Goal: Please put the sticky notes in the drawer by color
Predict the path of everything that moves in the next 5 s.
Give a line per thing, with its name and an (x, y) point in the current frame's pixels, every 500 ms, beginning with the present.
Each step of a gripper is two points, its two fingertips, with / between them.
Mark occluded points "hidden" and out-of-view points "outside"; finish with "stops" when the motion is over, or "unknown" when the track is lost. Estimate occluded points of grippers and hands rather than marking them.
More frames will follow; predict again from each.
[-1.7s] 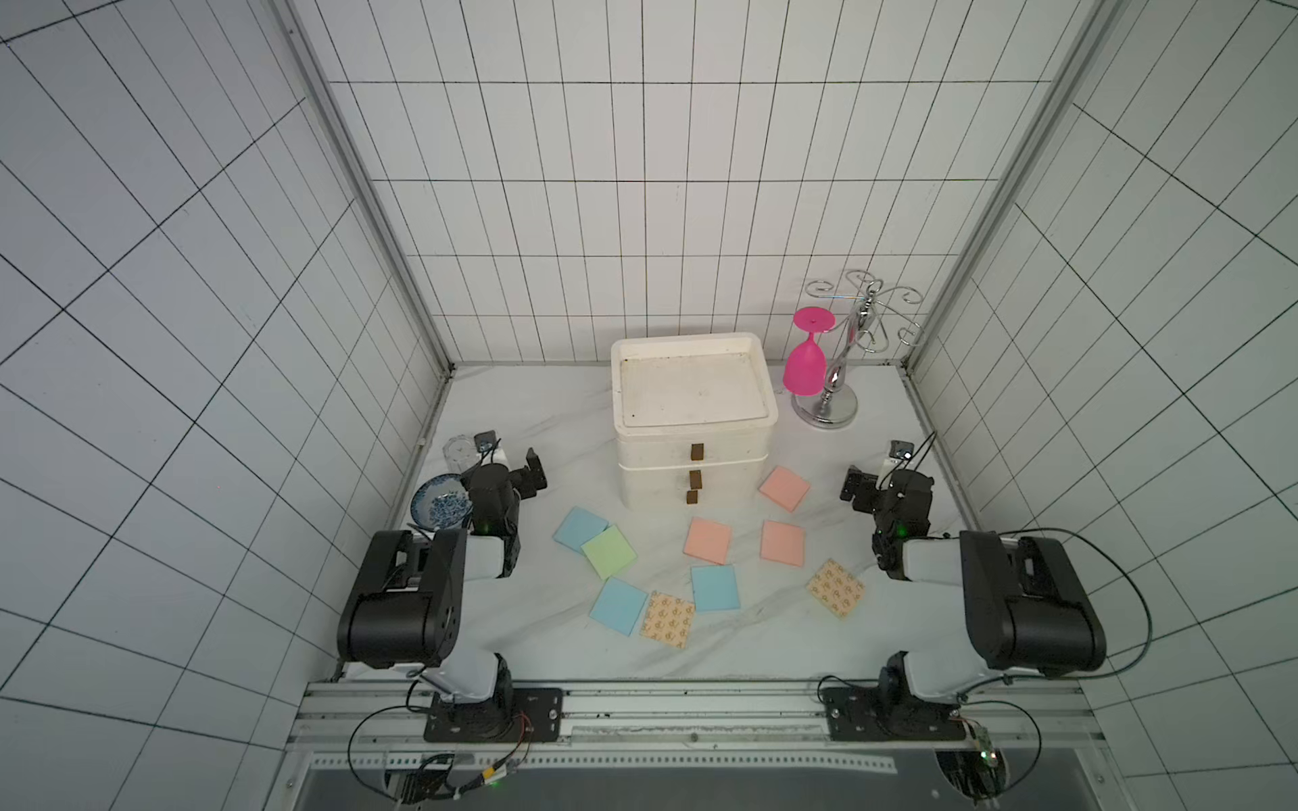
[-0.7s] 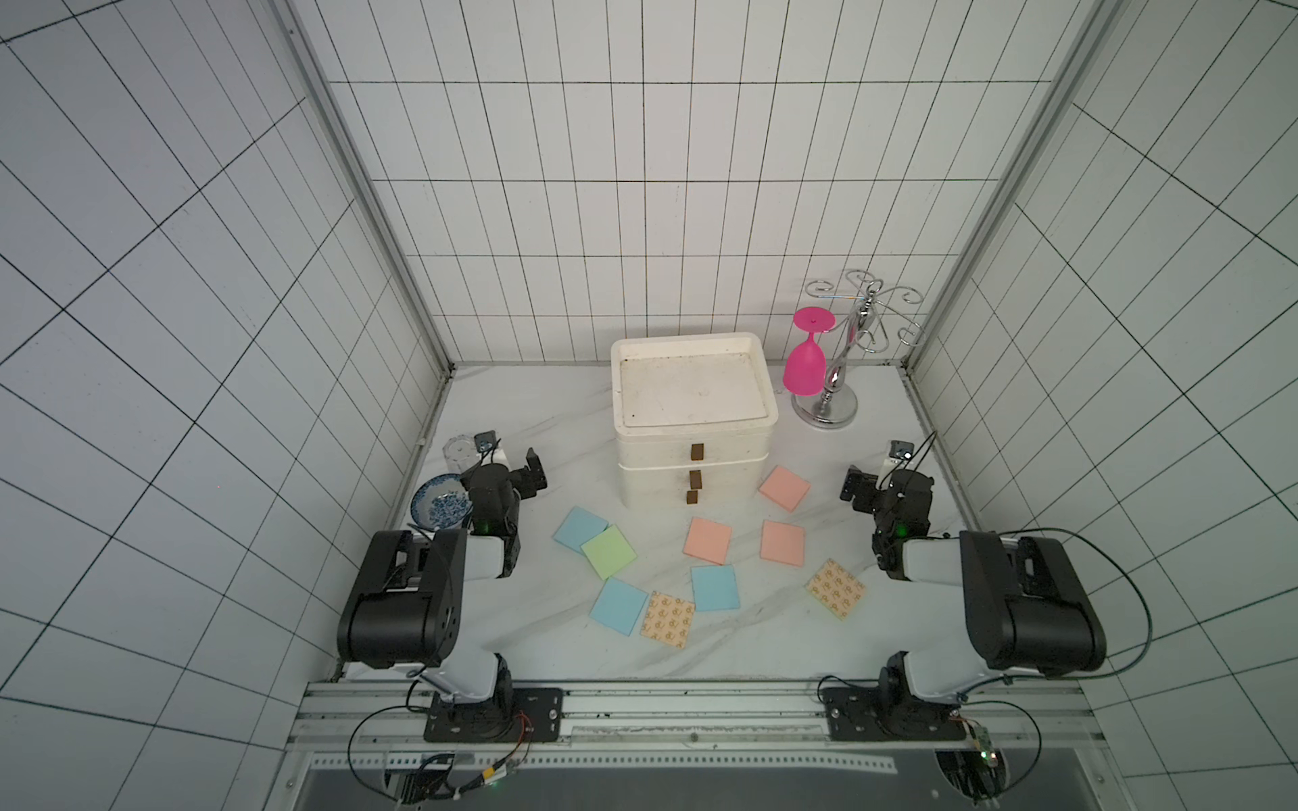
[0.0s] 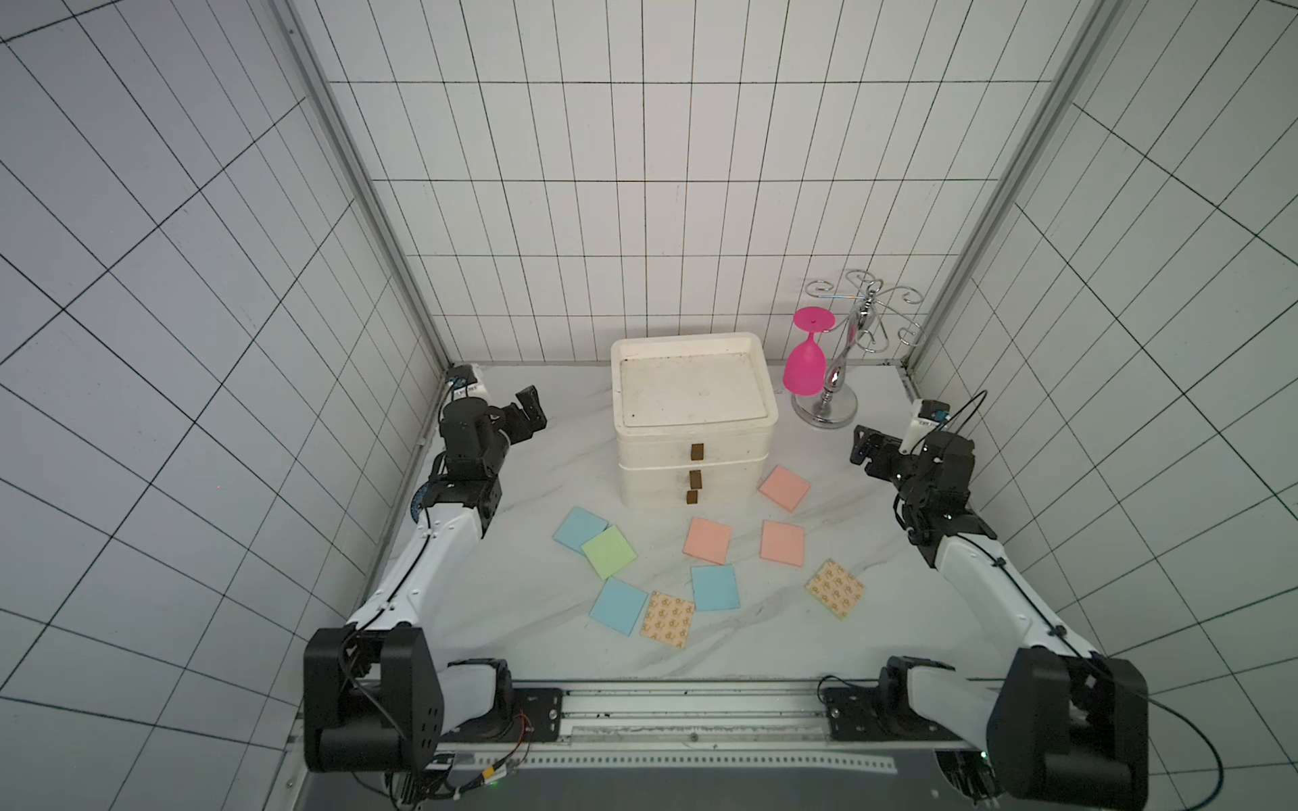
cream plastic drawer cabinet: (694, 416) (688, 406) (682, 397) (674, 386) stops
cream drawer with brown handle: (694, 418) (689, 407) (683, 396) (676, 383) (673, 379) (673, 379) (673, 379) (673, 379) (674, 393) (675, 425) (675, 440)
robot's left gripper: (487, 408)/(533, 391) (581, 446)/(617, 432) (594, 449)/(630, 432) (594, 428)/(627, 406) (574, 390)/(610, 368) (579, 391)/(618, 374) stops
robot's right gripper: (859, 428)/(905, 443) (772, 453)/(804, 461) (734, 436)/(763, 442) (714, 420)/(745, 424) (717, 414)/(749, 416) (670, 423)/(705, 417) (665, 408)/(694, 406) (675, 409)/(681, 409) (677, 432)/(679, 432) (669, 474)/(671, 474) (669, 491)/(683, 490)

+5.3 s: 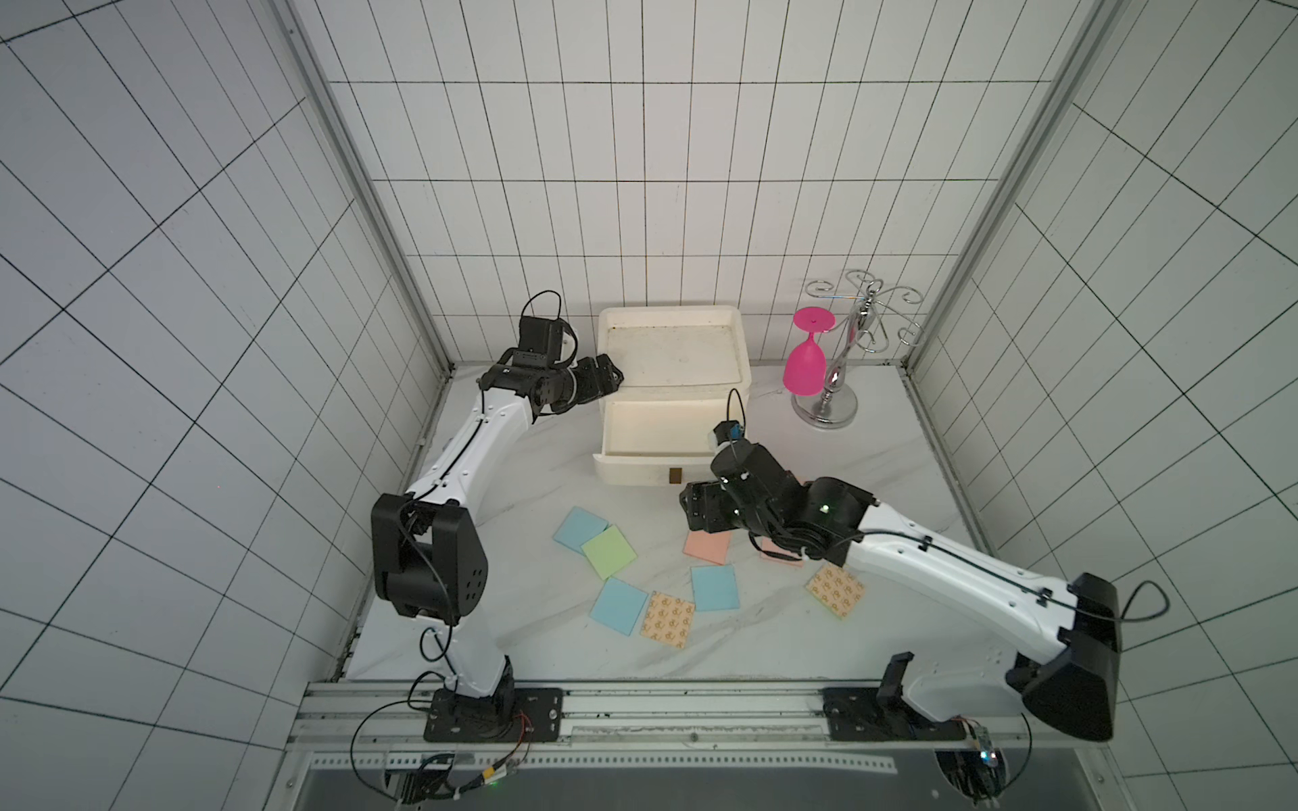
pink sticky note pad: hidden (785, 487) (785, 487) (785, 487) (785, 487) (788, 489) (797, 489) hidden hidden (825, 434) (799, 440)
robot's left gripper: (586, 393)/(623, 378) (575, 391)/(616, 375) (538, 431)/(579, 411) (537, 458)/(579, 440) (538, 458)/(580, 440) (539, 458)/(581, 441) (539, 459)/(580, 441) (540, 459)/(582, 441) (542, 459)/(582, 441) (571, 439)/(614, 426) (678, 441)/(715, 431)
robot's right gripper: (682, 497)/(724, 492) (815, 472)/(863, 493) (776, 479)/(818, 500) (761, 469)/(802, 489) (764, 471)/(806, 489) (764, 476)/(806, 494) (780, 484)/(823, 502) (784, 494)/(828, 510) (787, 494)/(822, 507) (803, 457)/(838, 468) (784, 462)/(812, 462)

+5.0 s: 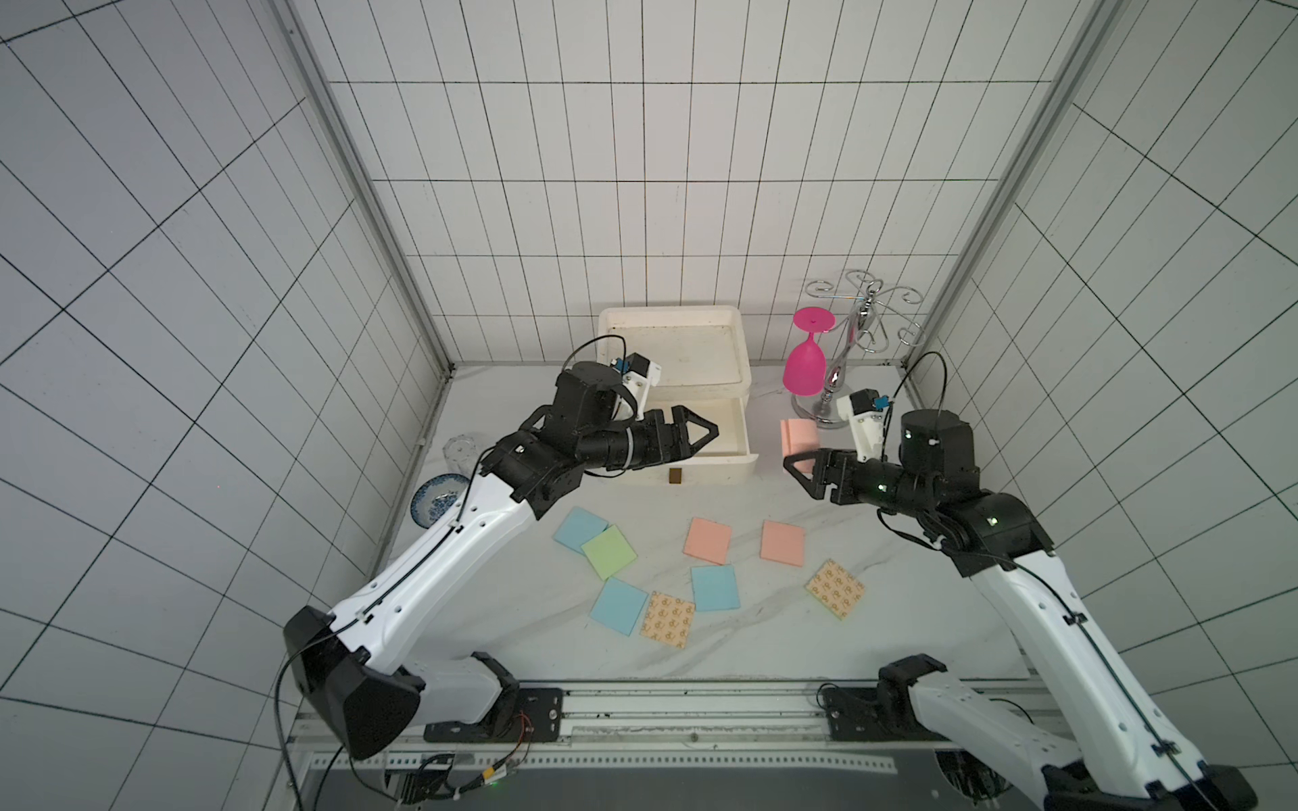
pink sticky note pad: (799, 440) (782, 445) (771, 446) (769, 446) (763, 438) (719, 428) (691, 427) (685, 440) stops
robot's left gripper: (678, 441)/(715, 431) (733, 450)/(765, 440) (753, 441)/(776, 433) (767, 438)/(774, 436) (747, 425)/(750, 424) (667, 394)/(670, 392) (675, 415)/(681, 411) (604, 411)/(631, 396) (588, 455)/(618, 447) (580, 463)/(611, 457) (590, 478)/(623, 472)
robot's right gripper: (784, 462)/(812, 462) (764, 469)/(788, 465) (757, 469)/(780, 465) (753, 469)/(775, 466) (757, 463)/(789, 459) (794, 452)/(834, 456) (795, 454)/(836, 458) (798, 488)/(844, 497) (770, 537)/(817, 547) (756, 532)/(801, 543) (754, 530)/(801, 539)

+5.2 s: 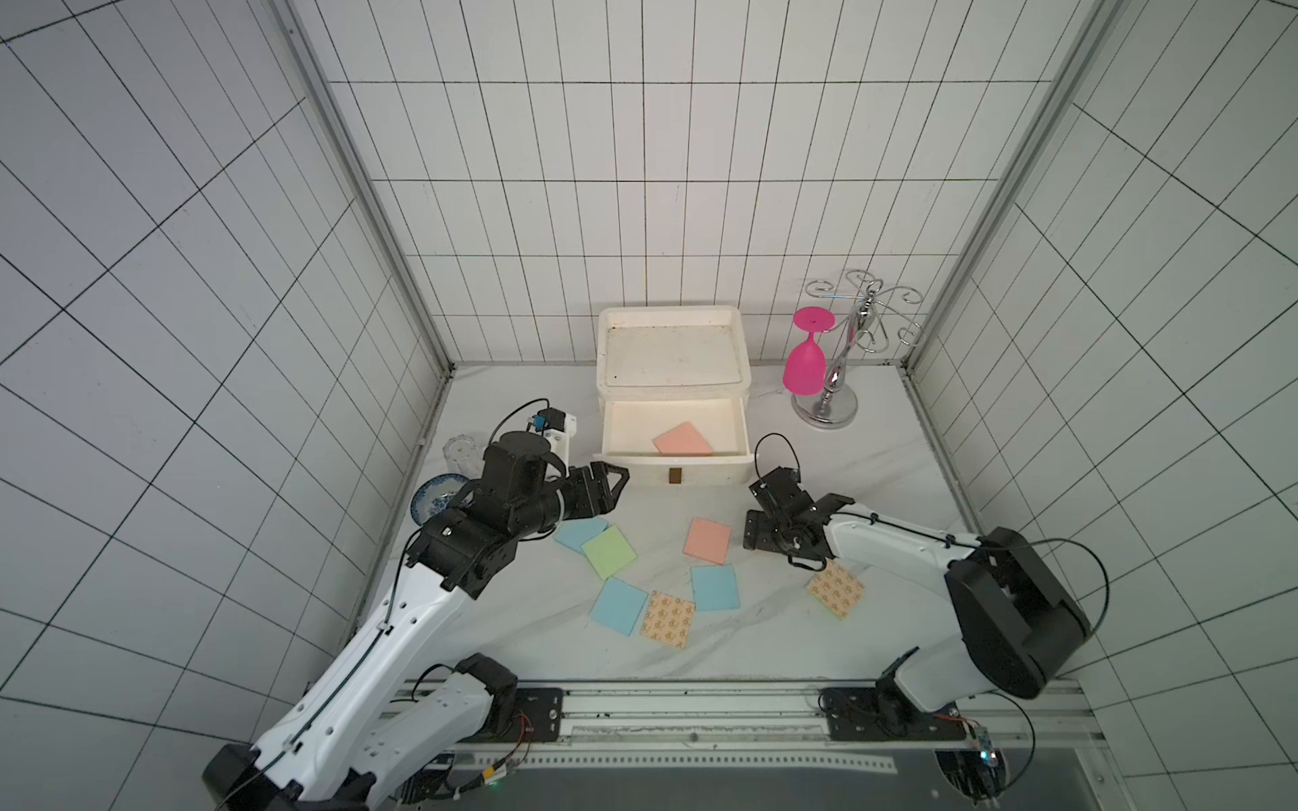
pink sticky note pad: hidden hidden (825, 501) (819, 503) (811, 503) (803, 501) (741, 464) (680, 427) (665, 432) stops
robot's left gripper: (593, 479)/(626, 474) (592, 483)/(626, 477) (658, 489)/(692, 486) (750, 486)/(776, 481) (774, 498)/(795, 493) (793, 495)/(797, 494) (710, 426)/(712, 425) (653, 403)/(655, 401) (641, 419)/(661, 408) (582, 480)/(607, 473) (564, 513)/(588, 501)
robot's right gripper: (751, 534)/(798, 542) (752, 539)/(791, 543) (784, 521)/(826, 527) (802, 522)/(840, 521) (791, 521)/(825, 518) (787, 520)/(818, 517) (819, 511)/(861, 514) (816, 514)/(860, 518) (805, 516)/(849, 520) (751, 549)/(796, 556) (671, 547)/(718, 550)

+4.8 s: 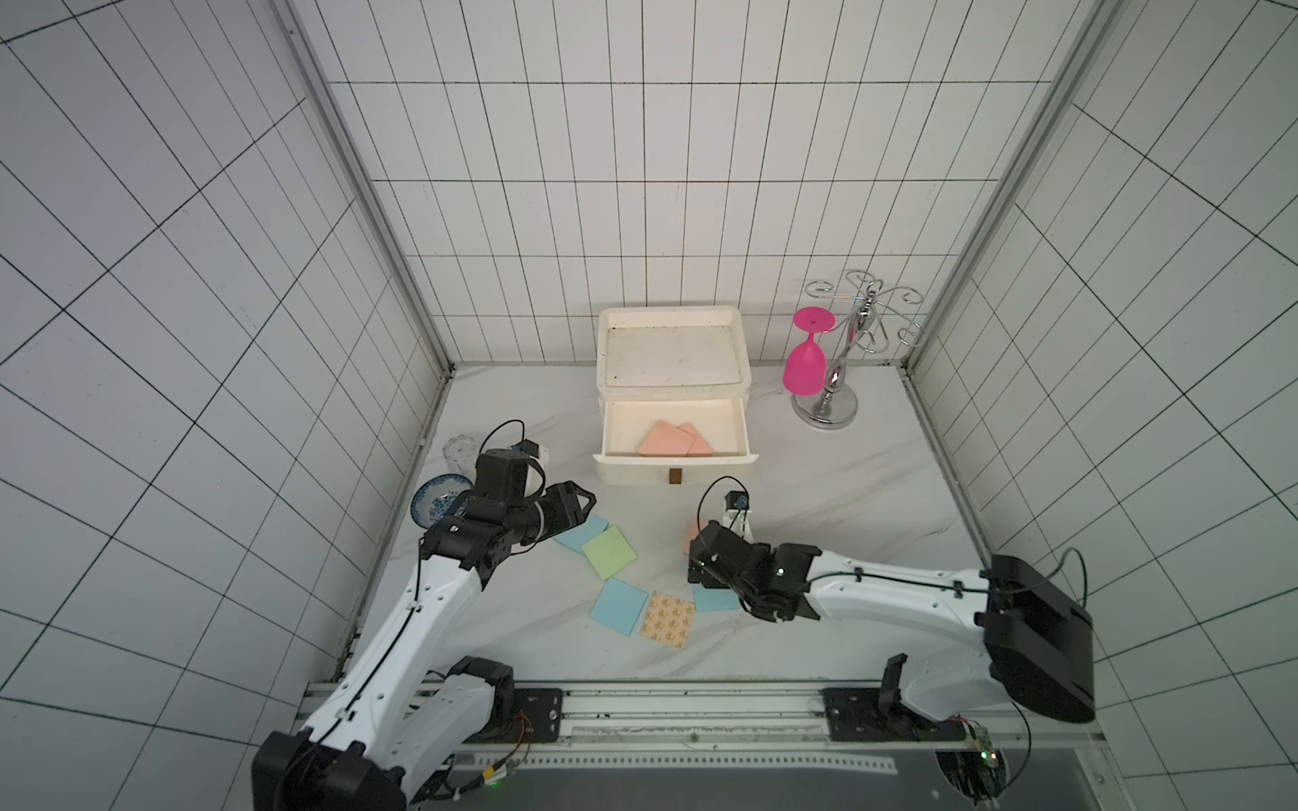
pink sticky note pad: (708, 539) (708, 539) (708, 539) (708, 539) (752, 541) (759, 543) (752, 547) (752, 548) (746, 549) (744, 547) hidden
robot's right gripper: (693, 552)/(741, 554) (679, 541)/(726, 549) (686, 539)/(732, 551) (685, 537)/(731, 548) (739, 552)/(781, 564) (744, 556)/(791, 560) (726, 547)/(773, 549) (730, 539)/(778, 543) (720, 548)/(767, 549) stops

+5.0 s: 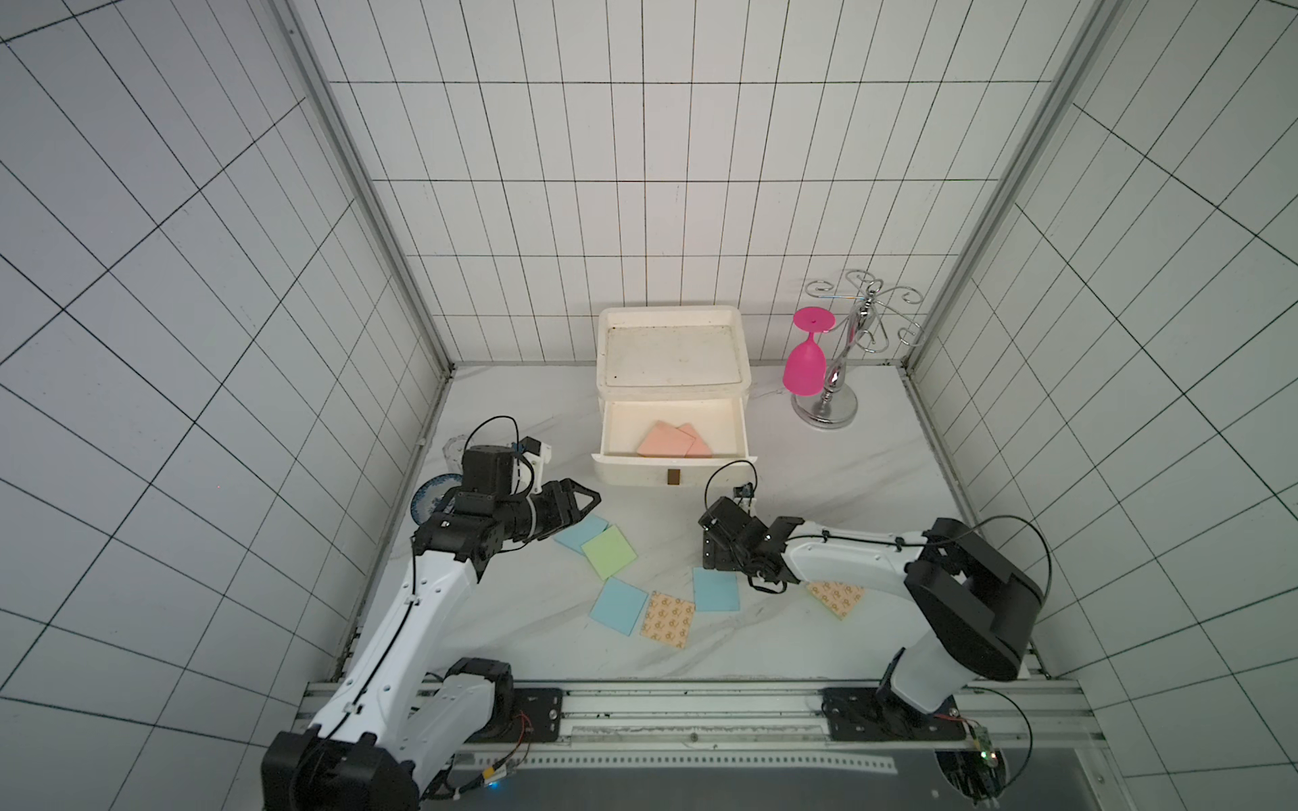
pink sticky note pad: hidden hidden (781, 517) (779, 518) (779, 514) (756, 484) (706, 430) (681, 432) (675, 442) (675, 444) (687, 426)
robot's left gripper: (577, 509)/(598, 498) (577, 509)/(598, 497) (656, 505)/(679, 498) (745, 505)/(765, 496) (756, 500)/(773, 490) (774, 503)/(774, 502) (693, 425)/(695, 424) (681, 433)/(692, 429) (620, 371)/(643, 363) (636, 351)/(659, 342) (642, 369)/(664, 360)
robot's right gripper: (711, 547)/(758, 549) (727, 550)/(761, 553) (768, 540)/(803, 539) (770, 547)/(801, 540) (771, 539)/(799, 533) (759, 529)/(788, 523) (791, 520)/(831, 518) (785, 526)/(827, 524) (734, 532)/(774, 526) (688, 489)/(713, 486) (694, 447)/(717, 450)

